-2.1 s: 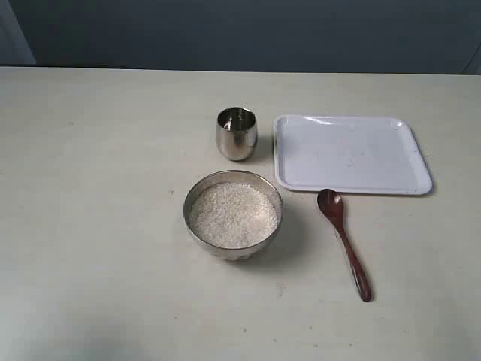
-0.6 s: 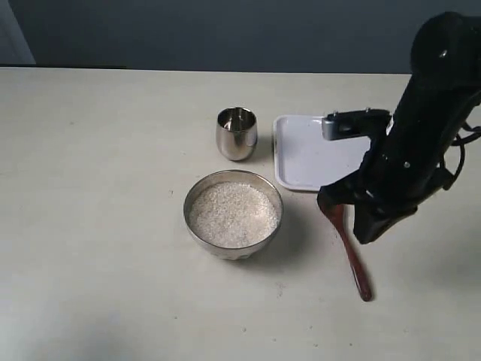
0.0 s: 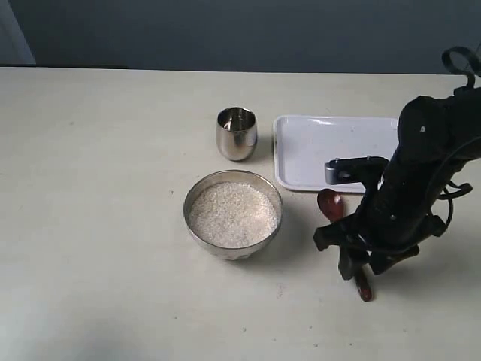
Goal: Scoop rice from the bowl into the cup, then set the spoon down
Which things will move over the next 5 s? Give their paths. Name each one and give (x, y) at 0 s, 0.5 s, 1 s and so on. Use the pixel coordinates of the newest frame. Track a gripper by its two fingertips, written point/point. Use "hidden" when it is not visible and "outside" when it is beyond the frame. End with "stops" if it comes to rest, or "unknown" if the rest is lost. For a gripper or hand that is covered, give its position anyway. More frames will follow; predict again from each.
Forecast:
dark red wooden spoon: (345, 242) (351, 240) (354, 222) (339, 98) (269, 149) (278, 176) (283, 192) (275, 200) (269, 206) (266, 209) (263, 212)
steel bowl of rice: (233, 214) (233, 214) (233, 214) (233, 214) (233, 214) (233, 214) (233, 214) (233, 214) (231, 215) (227, 216) (223, 216)
robot's right gripper: (340, 277)/(372, 272) (344, 284)/(367, 281) (366, 271)/(379, 268) (396, 126)/(402, 112) (318, 154)/(314, 139) (313, 170)/(310, 157) (336, 179)/(331, 166) (323, 191)/(318, 178) (322, 202)/(317, 189) (295, 217)/(292, 203) (300, 222)/(298, 208)

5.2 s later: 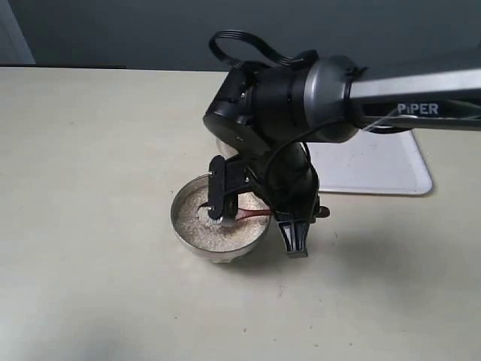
dark red wooden spoon: (262, 213) (263, 213) (265, 213) (265, 196) (271, 188) (271, 177) (270, 165) (269, 156) (277, 140) (285, 125) (281, 121)
robot's right gripper: (307, 224)/(306, 210) (308, 233)/(308, 220) (311, 233)/(311, 220) (305, 213)/(306, 201) (317, 208)/(318, 196) (330, 201)/(332, 189) (325, 187)/(326, 176) (311, 177)/(313, 166) (335, 166)/(337, 155) (319, 153)/(323, 143) (313, 147)/(317, 139)

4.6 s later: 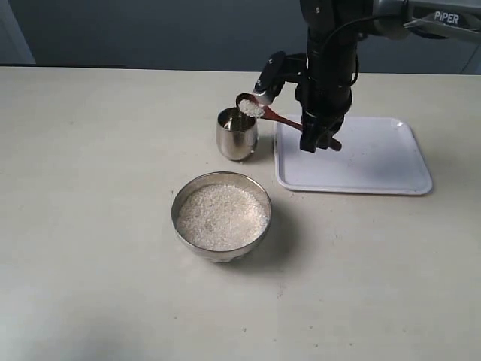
dark red wooden spoon: (287, 122) (280, 121) (267, 109) (268, 112) (270, 114) (266, 114) (271, 109) (275, 114) stops
robot's right gripper: (320, 148)/(324, 139) (311, 148)/(315, 140) (295, 138)/(300, 129) (298, 139)/(302, 131) (303, 135)/(306, 126) (301, 133)/(303, 123) (306, 128)/(308, 118) stops

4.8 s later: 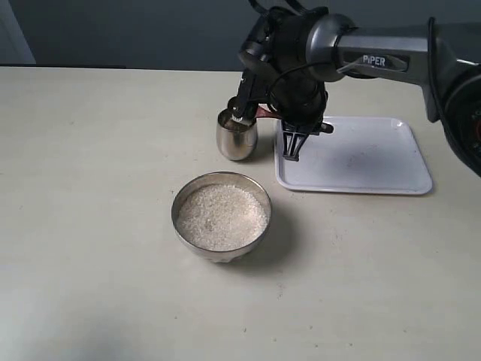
dark red wooden spoon: (279, 116) (277, 113) (275, 110) (273, 107) (278, 114) (277, 110) (271, 107) (272, 108) (299, 102) (344, 124) (349, 145)
robot's right gripper: (313, 133)/(315, 123) (309, 127)/(312, 116) (311, 126)/(315, 115) (309, 126)/(312, 115) (315, 132)/(318, 120) (313, 124)/(316, 112) (304, 119)/(306, 107) (309, 123)/(312, 111) (313, 144)/(322, 136) (373, 133)/(384, 127) (375, 173)/(382, 165)

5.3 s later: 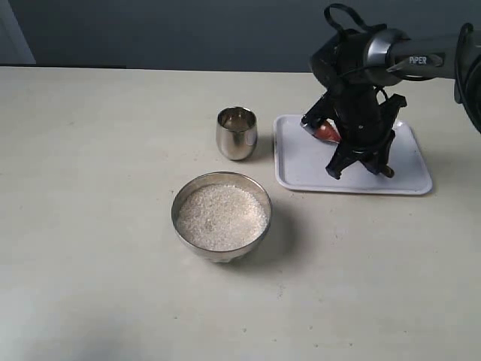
robot's right gripper: (375, 174)/(384, 165) (379, 151)/(384, 148) (369, 125)/(370, 125) (404, 184)/(404, 184) outside outside outside stops

